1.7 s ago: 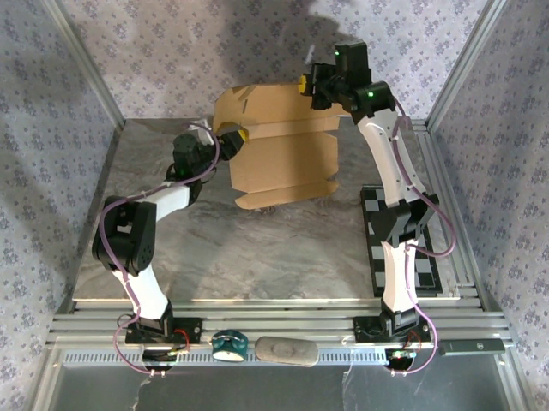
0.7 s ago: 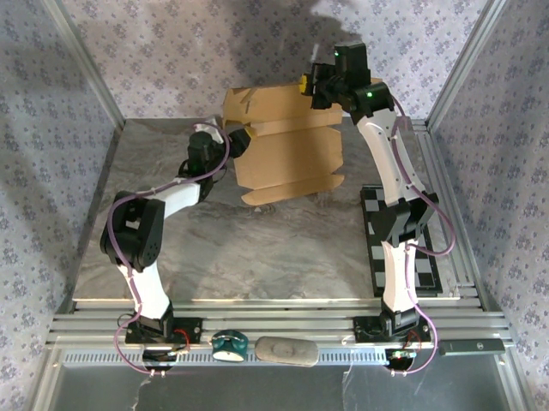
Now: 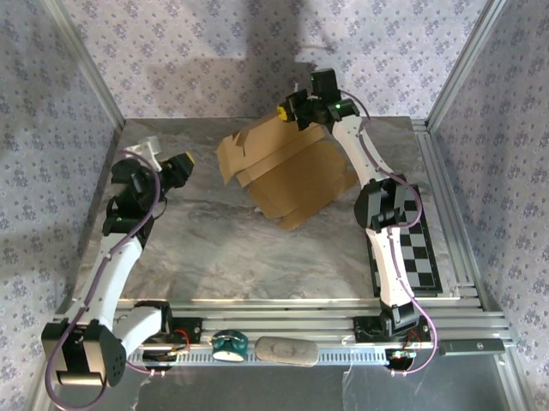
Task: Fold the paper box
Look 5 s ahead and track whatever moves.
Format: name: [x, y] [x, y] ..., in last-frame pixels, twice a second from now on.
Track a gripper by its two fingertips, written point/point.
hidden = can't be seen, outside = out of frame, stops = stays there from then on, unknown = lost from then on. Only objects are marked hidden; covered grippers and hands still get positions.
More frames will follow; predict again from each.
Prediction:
brown cardboard box: [287, 164] [290, 164] [293, 164] [290, 166] [287, 175] [289, 176] [296, 176] [303, 175] [307, 175] stops
robot's left gripper: [181, 158]/[190, 155] [217, 178]/[232, 182] [226, 163]/[234, 165] [219, 153]/[219, 153] [212, 154]/[228, 151] [178, 167]/[189, 161] [219, 179]/[228, 179] [228, 191]/[237, 193] [242, 195]/[252, 200] [248, 188]/[259, 194] [256, 188]/[267, 194]
robot's right gripper: [279, 111]/[279, 111] [276, 114]/[276, 114] [275, 114]/[275, 114] [277, 124]/[277, 124] [277, 122]/[277, 122] [272, 133]/[272, 133] [277, 131]/[277, 131] [279, 139]/[279, 139] stops

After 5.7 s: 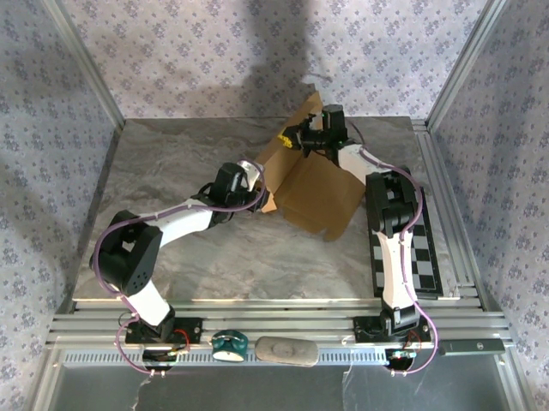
brown cardboard box: [311, 173] [294, 166] [289, 169] [290, 170] [291, 170] [292, 169] [293, 168] [293, 168] [290, 168] stops
robot's left gripper: [254, 187]/[266, 193] [246, 181]/[259, 186] [232, 177]/[245, 181] [236, 180]/[248, 184] [239, 175]/[250, 176] [240, 169]/[246, 169] [240, 164]/[242, 164] [240, 162]/[241, 162] [236, 162]/[242, 161] [233, 153]/[234, 153] [229, 157]/[235, 155]
robot's right gripper: [278, 137]/[278, 137] [265, 125]/[265, 125] [265, 135]/[265, 135] [266, 136]/[266, 136] [267, 134]/[267, 134] [270, 131]/[270, 131] stops

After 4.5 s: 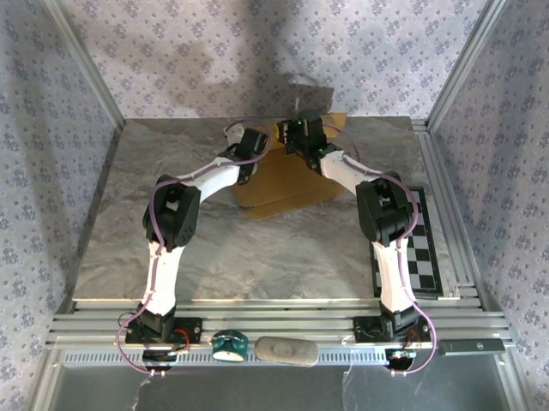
brown cardboard box: [287, 168] [287, 169] [280, 165] [260, 169] [270, 126] [277, 113] [278, 120] [278, 131] [279, 141] [280, 152] [277, 153]
robot's left gripper: [233, 153]/[234, 152] [229, 157]/[235, 155] [228, 155]/[229, 154] [206, 156]/[207, 155] [212, 127]/[213, 126] [221, 127]/[221, 127] [222, 134]/[222, 133] [222, 145]/[223, 144] [215, 145]/[215, 144] [214, 141]/[215, 141] [214, 140]/[215, 139]
robot's right gripper: [275, 128]/[275, 128] [273, 131]/[273, 131] [271, 130]/[271, 139] [312, 94]/[318, 111] [360, 82]/[373, 97] [361, 95]/[375, 108] [359, 95]/[372, 105] [316, 54]/[327, 68] [312, 75]/[319, 82] [317, 79]/[326, 87] [318, 83]/[325, 89]

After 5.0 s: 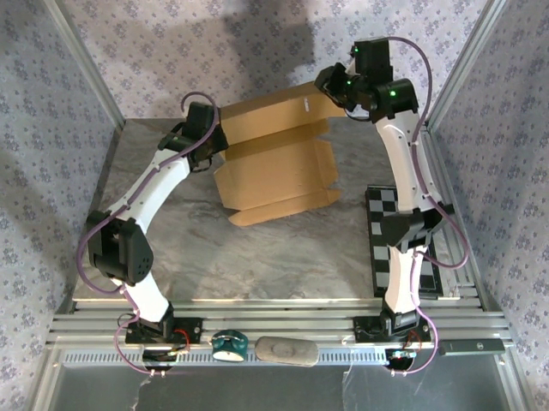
brown cardboard box: [277, 153] [278, 154] [277, 154] [279, 154] [280, 154] [276, 133] [278, 130] [278, 130] [278, 131] [279, 130] [283, 125]
robot's right gripper: [319, 83]/[325, 89] [311, 86]/[319, 93] [304, 86]/[312, 94] [305, 85]/[309, 91] [304, 87]/[304, 87] [338, 89]/[346, 101] [344, 114]/[347, 121] [323, 99]/[326, 106] [314, 109]/[318, 116] [312, 110]/[317, 117] [310, 96]/[314, 104]

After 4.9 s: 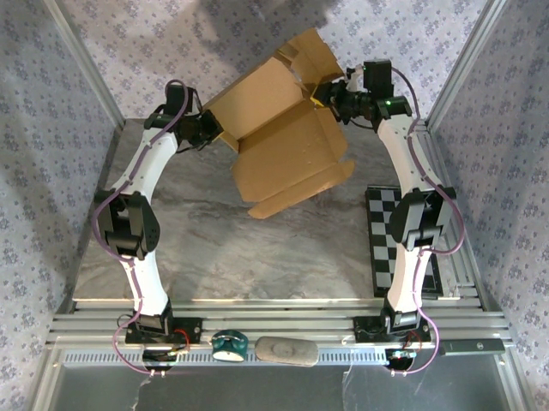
brown cardboard box: [282, 125] [284, 122] [284, 117] [285, 112] [281, 128] [279, 140] [279, 143] stops
robot's right gripper: [310, 98]/[315, 106] [309, 97]/[312, 102] [313, 100]/[313, 100] [333, 90]/[344, 94] [340, 71]/[359, 58] [332, 79]/[349, 64] [321, 84]/[331, 74] [324, 86]/[324, 86] [310, 87]/[310, 87] [314, 86]/[314, 86] [303, 89]/[316, 84]

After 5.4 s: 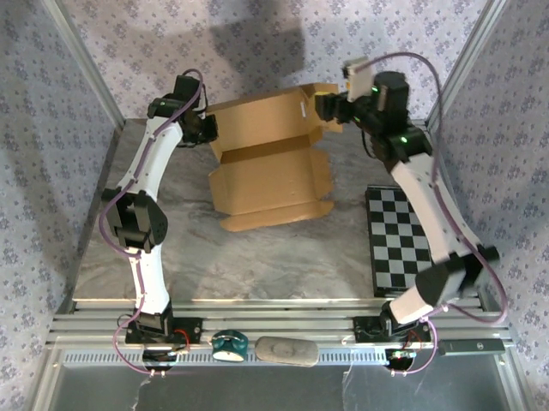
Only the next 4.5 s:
brown cardboard box: [269, 157] [253, 197] [251, 199] [249, 201] [244, 203] [242, 203] stops
robot's left gripper: [210, 138]/[211, 138] [206, 165]/[207, 165] [204, 166]/[205, 166] [201, 169]/[202, 169] stops
robot's right gripper: [318, 95]/[345, 86] [348, 144]/[367, 145] [342, 162]/[355, 164] [321, 174]/[333, 175] [307, 177]/[319, 173] [301, 176]/[313, 168] [289, 180]/[299, 170] [284, 180]/[294, 169] [279, 174]/[290, 165] [279, 169]/[287, 163]

